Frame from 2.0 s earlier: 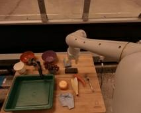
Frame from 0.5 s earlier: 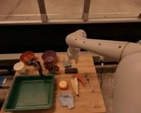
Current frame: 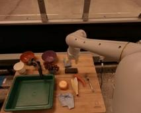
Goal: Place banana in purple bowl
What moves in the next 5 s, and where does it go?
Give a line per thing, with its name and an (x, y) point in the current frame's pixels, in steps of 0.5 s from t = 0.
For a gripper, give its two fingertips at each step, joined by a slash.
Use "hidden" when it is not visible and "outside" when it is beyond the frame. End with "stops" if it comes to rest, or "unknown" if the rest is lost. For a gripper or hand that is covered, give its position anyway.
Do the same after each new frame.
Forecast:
yellow banana: (75, 86) (75, 86) (75, 86) (75, 86) (75, 86) (75, 86) (75, 86) (75, 86) (76, 86) (78, 85) (80, 77)
robot's right gripper: (66, 64)/(76, 63) (66, 65)/(76, 63) (68, 71)/(77, 68) (72, 76)/(82, 74) (72, 80)/(82, 78) (72, 81)/(81, 79) (70, 86)/(80, 84) (71, 88)/(81, 86) (75, 88)/(79, 87) (77, 87)/(78, 87) (80, 78)/(81, 78)

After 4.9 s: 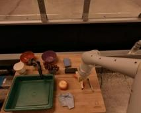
yellow banana: (80, 79) (80, 68) (79, 61) (76, 57) (73, 55) (67, 53) (59, 50) (54, 49) (50, 49) (48, 50) (48, 50)
robot's right gripper: (80, 81)/(81, 81) (80, 70)/(81, 70) (78, 62)/(79, 62) (75, 56)/(76, 56) (75, 57)/(76, 57) (66, 55)/(67, 54) (60, 52)/(61, 52) (54, 51)/(55, 51) (51, 51)/(52, 51) (48, 52)/(49, 52) (46, 53)/(51, 51)

